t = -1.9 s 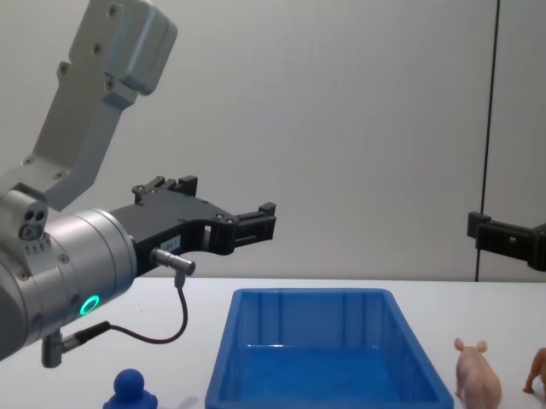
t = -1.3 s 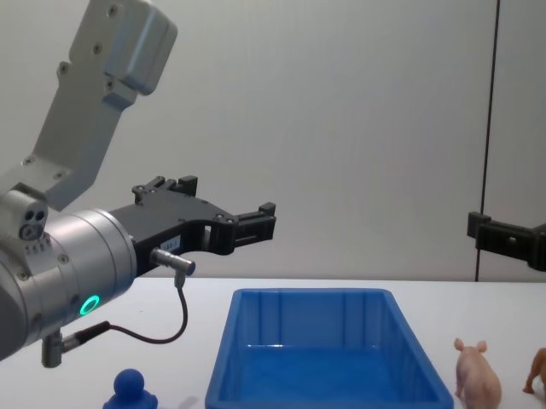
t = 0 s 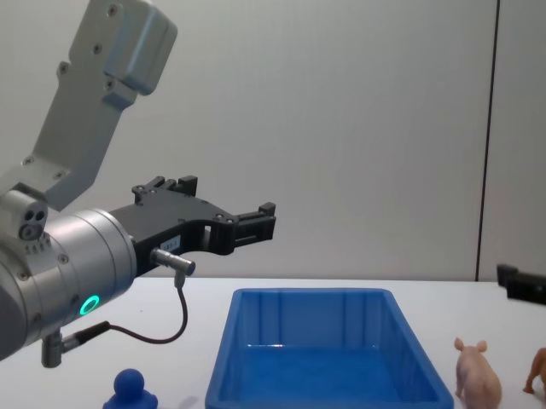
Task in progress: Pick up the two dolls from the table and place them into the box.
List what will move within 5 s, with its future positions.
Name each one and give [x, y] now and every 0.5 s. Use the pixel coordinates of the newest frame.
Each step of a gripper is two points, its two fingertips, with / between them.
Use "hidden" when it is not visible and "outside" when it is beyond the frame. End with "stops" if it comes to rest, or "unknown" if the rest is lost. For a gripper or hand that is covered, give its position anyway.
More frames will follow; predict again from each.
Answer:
brown toy lion: [541, 373] [541, 373] [541, 373] [541, 373] [541, 373] [536, 365] [533, 295] [500, 239] [434, 281] [399, 306] [355, 403]
right gripper: [503, 276]/[544, 258] [520, 331]/[544, 308] outside outside outside [543, 381]/[544, 368] [534, 311]/[544, 297] [483, 253]/[510, 240] [417, 295]/[445, 282] [385, 321]/[413, 307] [365, 330]/[417, 303]

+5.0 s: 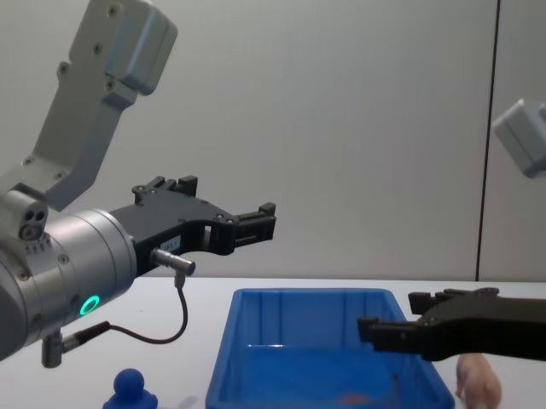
pink toy pig: [477, 377] [477, 377] [477, 377] [477, 377] [476, 377] [475, 377] [474, 369] [473, 320] [435, 282] [379, 324] [346, 371]
right gripper: [365, 330]/[417, 303] [386, 321]/[450, 293] [423, 320]/[490, 296] [437, 345]/[504, 319] [445, 369]/[504, 345] [450, 392]/[494, 371] [459, 391]/[493, 373] [457, 336]/[488, 320] [419, 299]/[450, 284] [376, 302]/[417, 284] [368, 303]/[426, 281]

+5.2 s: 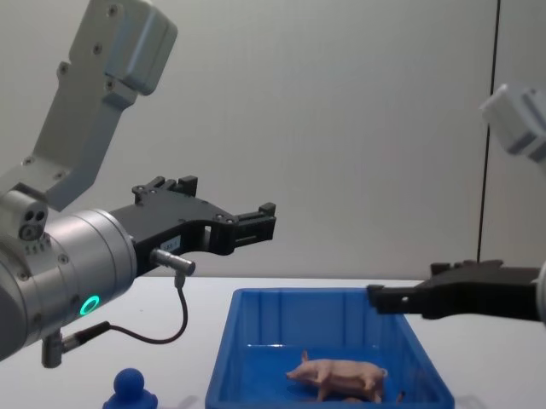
blue rubber duck: [131, 395] [131, 395] [131, 395] [131, 395] [131, 395] [131, 395] [131, 395] [131, 395] [132, 395] [137, 391] [143, 383]
left gripper: [269, 219]/[189, 188] [269, 219]/[189, 188] [254, 234]/[172, 201] [213, 293]/[128, 259] [174, 333]/[91, 303] [161, 349]/[88, 321] [160, 369]/[98, 342] [163, 387]/[105, 362] [168, 395]/[117, 374] [168, 388]/[126, 371] [166, 374]/[129, 361]
right gripper: [374, 297]/[438, 273] [415, 286]/[479, 264] [431, 284]/[494, 262] [435, 283]/[498, 261] stops

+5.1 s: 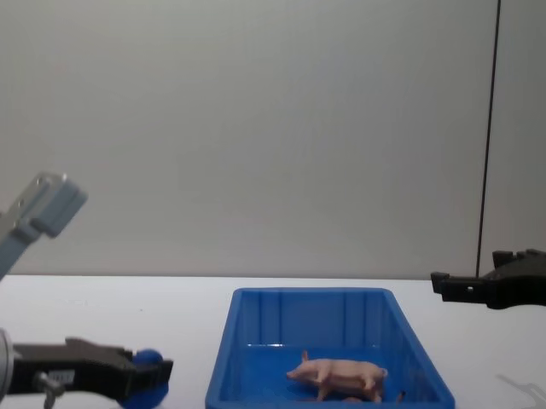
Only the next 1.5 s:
blue rubber duck: [144, 381] [166, 294] [224, 316] [281, 339]
left gripper: [165, 371]/[130, 359] [186, 286]/[154, 273] [247, 258]/[211, 239] [308, 230]/[269, 205]

